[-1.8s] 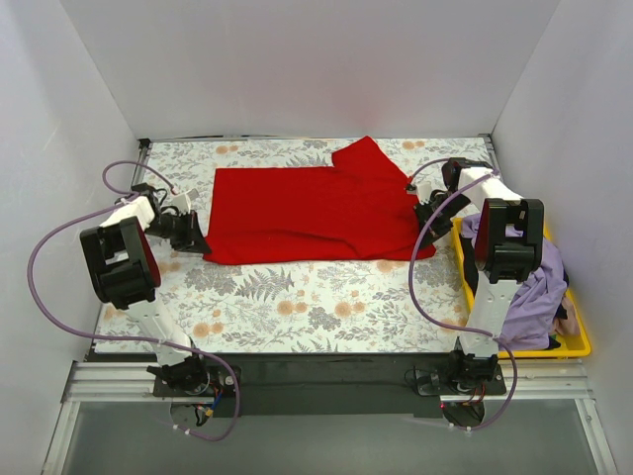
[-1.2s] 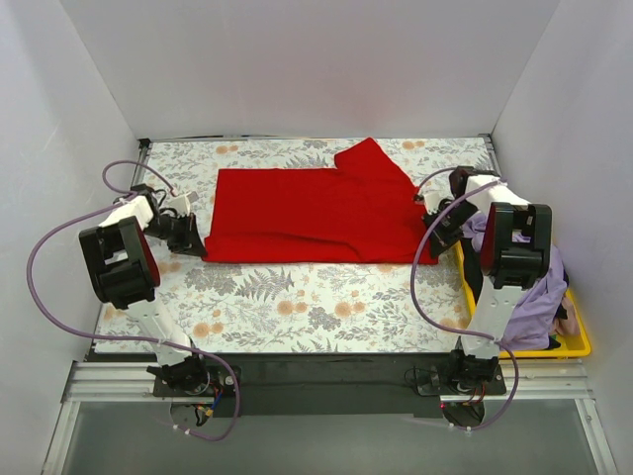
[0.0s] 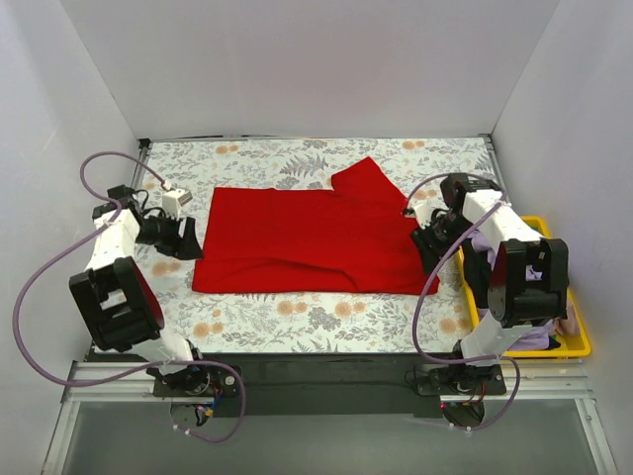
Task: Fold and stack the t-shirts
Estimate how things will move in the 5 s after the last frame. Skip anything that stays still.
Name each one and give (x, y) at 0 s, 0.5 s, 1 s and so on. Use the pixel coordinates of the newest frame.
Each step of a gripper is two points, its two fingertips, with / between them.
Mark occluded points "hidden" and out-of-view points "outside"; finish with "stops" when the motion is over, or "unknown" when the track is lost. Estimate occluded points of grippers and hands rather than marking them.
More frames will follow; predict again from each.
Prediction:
red t-shirt: (318, 238) (318, 238) (318, 238) (318, 238) (318, 238) (318, 238) (318, 238) (318, 238) (318, 238) (318, 238) (299, 253)
robot's left gripper: (191, 249)/(205, 255) (319, 259)/(317, 282) (353, 273)/(347, 293) (362, 283)/(356, 295) (366, 285)/(364, 289) (366, 268)/(365, 270) (361, 246)/(361, 248) (353, 234)/(353, 241) (288, 196)/(295, 204) (237, 244)/(244, 247) (216, 261)/(222, 263)
robot's right gripper: (424, 274)/(432, 268) (411, 272)/(419, 269) (414, 280)/(421, 279) (414, 281)/(418, 280) (415, 280)/(415, 280) (407, 261)/(407, 261) (402, 247)/(402, 247) (397, 239)/(403, 238) (407, 244)/(412, 242) (403, 267)/(407, 264) (390, 283)/(394, 279)

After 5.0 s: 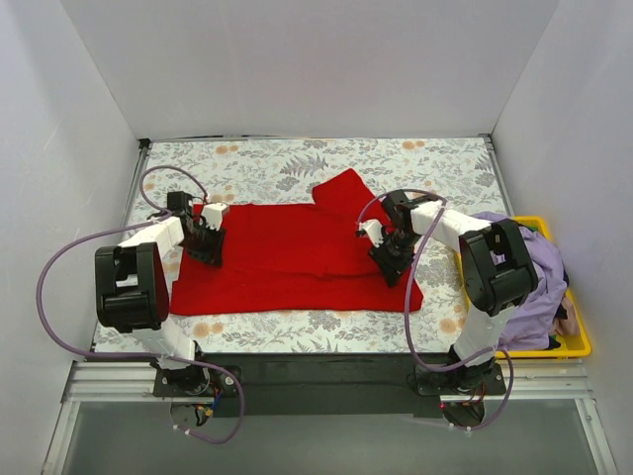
robot's left gripper: (215, 262)/(222, 264) (203, 201)/(220, 204) (195, 204)/(212, 204) (194, 206)/(211, 205) (197, 198)/(207, 201) (199, 201)/(206, 206) (197, 203)/(202, 207) (197, 208)/(198, 209) (199, 205)/(200, 206) (192, 199)/(193, 200) (182, 212)/(183, 213)
robot's right gripper: (390, 285)/(394, 280) (387, 196)/(395, 189) (369, 199)/(379, 193) (364, 196)/(370, 192) (362, 195)/(362, 195) (362, 195)/(362, 195) (363, 196)/(363, 196) (363, 196)/(363, 196) (367, 183)/(367, 183) (373, 191)/(373, 191) (382, 202)/(382, 202)

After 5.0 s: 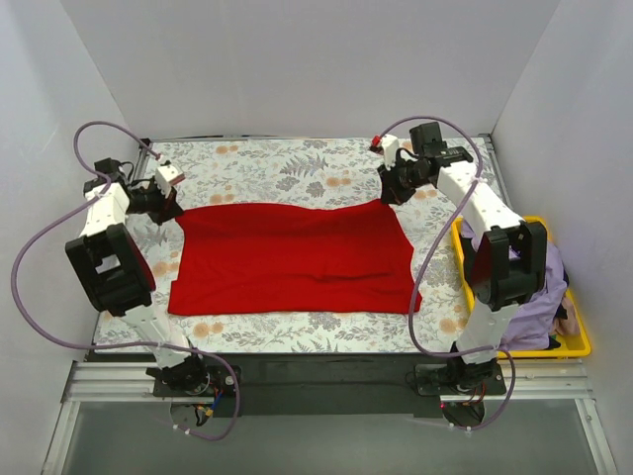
red t-shirt: (295, 259) (295, 272) (295, 279) stops
robot's left gripper: (183, 211)/(184, 212) (179, 226)/(180, 228) (186, 250)/(187, 252) (185, 254)/(186, 256) (187, 267)/(188, 269) (181, 255)/(181, 257) (182, 259)/(182, 260) (179, 264)/(183, 278) (255, 232)/(259, 252) (323, 248)/(333, 260) (335, 250)/(345, 261)
robot's right gripper: (381, 201)/(381, 201) (391, 231)/(391, 231) (393, 260)/(393, 260) (392, 264)/(392, 264) (387, 282)/(387, 282) (388, 276)/(388, 276) (389, 282)/(389, 282) (386, 295)/(388, 292) (396, 277)/(400, 273) (388, 279)/(394, 276) (386, 282)/(393, 280)

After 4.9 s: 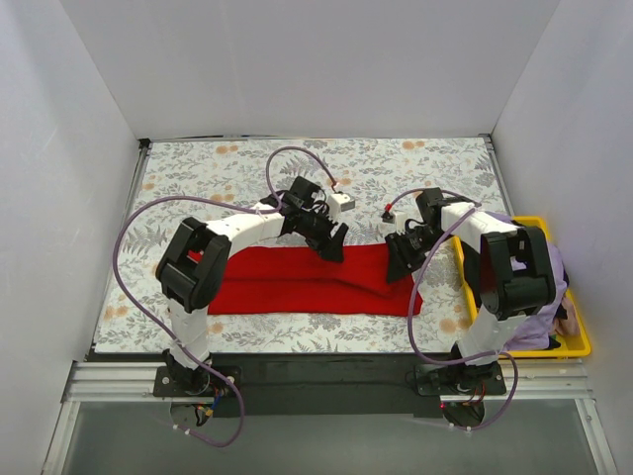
red t-shirt: (295, 280) (295, 280) (295, 280) (295, 280) (295, 280) (295, 280) (295, 280) (295, 280) (295, 280) (295, 273) (295, 246)
robot's left gripper: (334, 249)/(344, 261) (337, 254)/(344, 261) (342, 259)/(343, 261) (340, 261)/(341, 262) (341, 262)/(341, 263) (340, 262)/(341, 263) (338, 265)/(338, 266) (330, 278)/(331, 279) (327, 279)/(328, 280) (315, 272)/(322, 278) (273, 232)/(284, 239)
robot's right gripper: (386, 281)/(393, 279) (387, 282)/(394, 280) (390, 283)/(396, 281) (390, 283)/(397, 281) (390, 262)/(398, 258) (388, 266)/(394, 265) (389, 261)/(389, 261) (388, 279)/(388, 279) (386, 271)/(386, 271) (386, 269)/(387, 267) (362, 187)/(371, 177)

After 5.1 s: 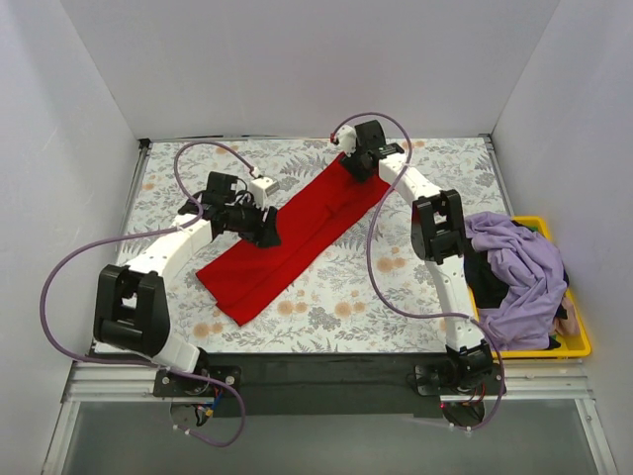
red t-shirt: (295, 237) (295, 237) (323, 266) (330, 278) (327, 271) (322, 246) stops
robot's left gripper: (270, 235)/(281, 242) (282, 254)/(287, 260) (327, 290)/(329, 296) (333, 246)/(338, 249) (321, 239)/(327, 240) (305, 222)/(311, 221) (310, 222)/(315, 221) (298, 184)/(316, 196) (278, 264)/(280, 295) (287, 317)/(280, 342) (291, 328)/(287, 340)
robot's right gripper: (360, 177)/(371, 164) (367, 139)/(388, 120) (381, 189)/(399, 177) (374, 223)/(377, 221) (360, 232)/(361, 231) (345, 196)/(346, 195) (348, 193)/(354, 186) (344, 166)/(362, 143) (360, 276)/(359, 248) (356, 333)/(350, 320) (351, 333)/(347, 327)

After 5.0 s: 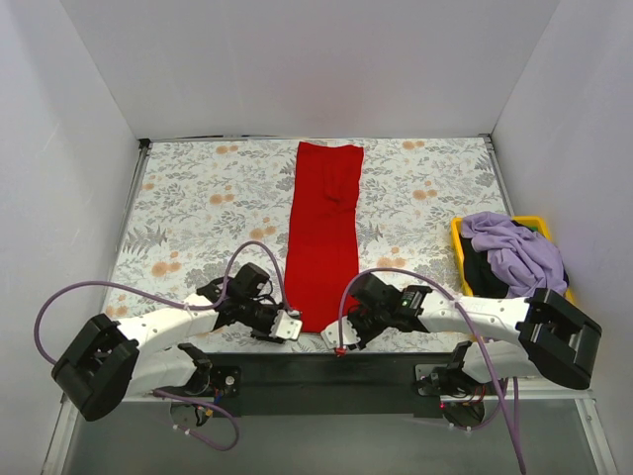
red t-shirt: (323, 241) (324, 243) (324, 244) (324, 247) (325, 245) (325, 225) (325, 216) stops
robot's left gripper: (291, 328)/(287, 340) (290, 342)/(289, 344) (295, 324)/(290, 341) (296, 333)/(295, 335) (296, 320)/(295, 322) (301, 251)/(301, 253) (304, 219)/(303, 221) (304, 217)/(304, 219) (287, 204)/(290, 217) (290, 247)/(291, 263) (295, 261)/(294, 275)
robot's right gripper: (351, 333)/(347, 327) (348, 336)/(348, 336) (348, 336)/(348, 336) (350, 339)/(350, 339) (351, 322)/(351, 322) (353, 258)/(353, 258) (348, 222)/(348, 222) (347, 219)/(347, 219) (352, 210)/(349, 192) (350, 271)/(347, 259) (351, 279)/(349, 270)

